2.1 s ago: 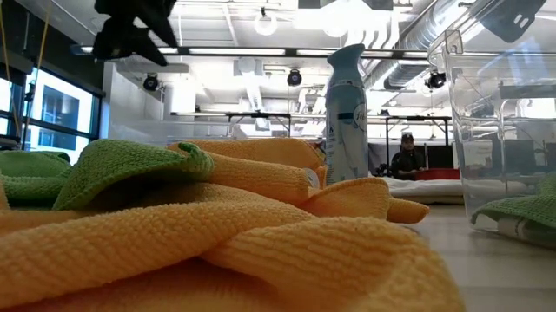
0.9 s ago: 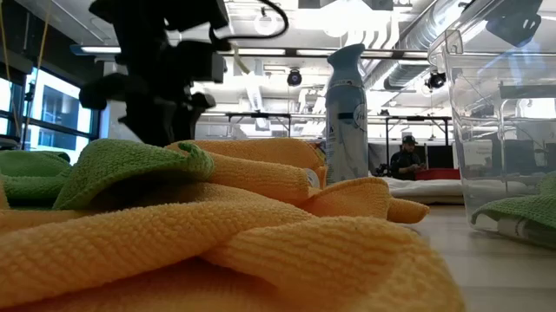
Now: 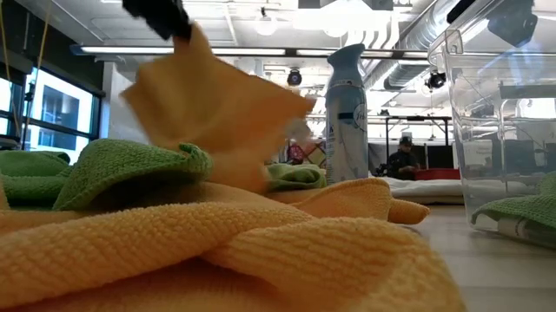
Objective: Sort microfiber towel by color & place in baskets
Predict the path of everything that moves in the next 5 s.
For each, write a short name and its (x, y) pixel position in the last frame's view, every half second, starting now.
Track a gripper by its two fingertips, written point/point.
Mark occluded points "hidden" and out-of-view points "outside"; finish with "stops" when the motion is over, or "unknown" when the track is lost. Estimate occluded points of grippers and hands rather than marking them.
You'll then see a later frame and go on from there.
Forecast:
orange microfiber towel: (215, 111) (212, 30) (188, 55) (192, 93) (185, 123) (179, 153) (177, 162) stops
robot's left gripper: (198, 40)/(198, 40) outside outside (185, 51)/(185, 51) (196, 82)/(196, 82) (206, 128)/(206, 128) (203, 165)/(203, 165) (211, 151)/(213, 150) (197, 140)/(203, 136) (181, 111)/(186, 107) (194, 69)/(194, 68)
robot's right gripper: (449, 21)/(449, 21) (446, 21)/(446, 21) (441, 20)/(441, 21) (439, 20)/(439, 20) stops

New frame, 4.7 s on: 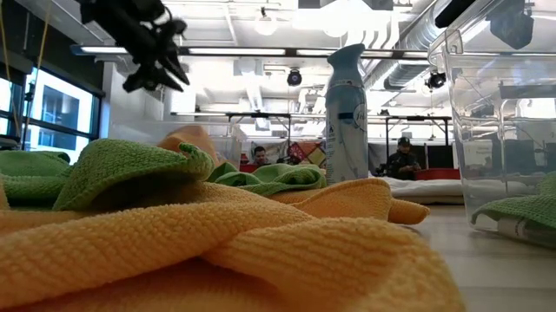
green microfiber towel: (117, 175) (117, 175) (117, 175) (117, 175) (117, 175) (117, 175) (117, 175) (117, 175) (142, 139) (153, 109) (144, 87)
robot's left gripper: (184, 90)/(188, 85) (204, 54)/(204, 54) (193, 40)/(193, 40) (146, 89)/(147, 88) (132, 135)/(140, 128) (108, 142)/(119, 136) (89, 184)/(99, 186) (98, 172)/(99, 172) (164, 31)/(165, 31) outside outside
robot's right gripper: (437, 24)/(437, 24) (437, 24)/(437, 24) (437, 24)/(437, 24) (443, 25)/(443, 25) (447, 26)/(447, 26) (447, 26)/(447, 26) (448, 26)/(448, 26) (448, 26)/(448, 26) (446, 23)/(446, 23) outside outside

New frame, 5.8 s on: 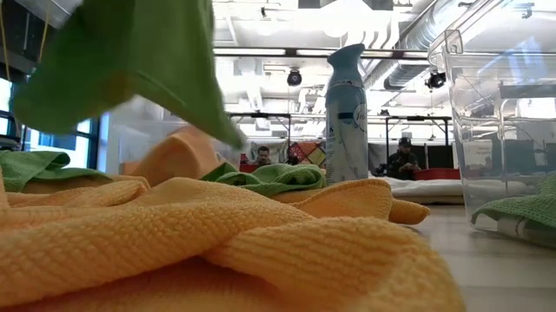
green microfiber towel: (130, 54) (156, 59) (187, 74) (308, 9) (446, 8) (505, 58) (539, 131) (540, 146) (539, 147) stops

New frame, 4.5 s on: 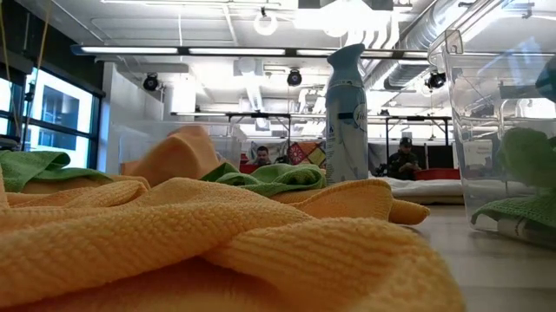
green microfiber towel: (266, 179) (266, 179) (266, 179) (266, 179) (266, 179) (266, 179) (264, 160) (258, 122) (312, 98) (465, 74) (467, 82)
robot's left gripper: outside outside outside (146, 1)/(146, 1) stops
robot's right gripper: outside outside outside (284, 56)/(296, 74) (307, 143)/(317, 147) (302, 184)/(312, 184) (308, 165)/(309, 165) outside outside outside outside

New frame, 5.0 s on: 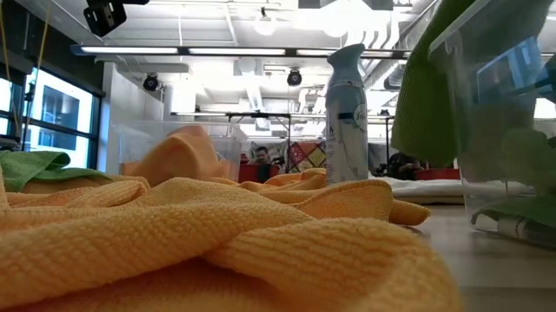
green microfiber towel: (537, 149) (537, 149) (537, 149) (537, 149) (536, 155) (535, 163) stops
green microfiber towel: (467, 82) (495, 87) (506, 87) (513, 88) (513, 94) (513, 98) (514, 97) (514, 97) (514, 97) (522, 102) (534, 110)

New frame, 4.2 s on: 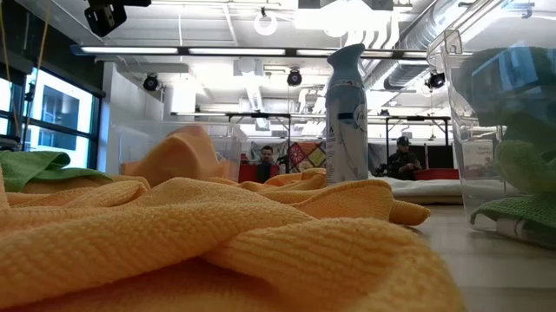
green microfiber towel: (514, 97) (527, 105) (539, 113) (552, 121) (548, 115) (545, 109) (542, 102) stops
robot's left gripper: (148, 3)/(148, 3) (149, 3)/(149, 3) (150, 4)/(150, 4) (150, 4)/(150, 4) (150, 3)/(150, 3) (149, 4)/(149, 3) (150, 4)/(150, 4) (150, 4)/(150, 4) (150, 4)/(150, 4) (171, 30)/(171, 30) (242, 74)/(242, 74)
robot's right gripper: outside outside outside outside outside outside outside outside (438, 25)/(445, 31) (447, 64)/(447, 65) (454, 81)/(454, 81)

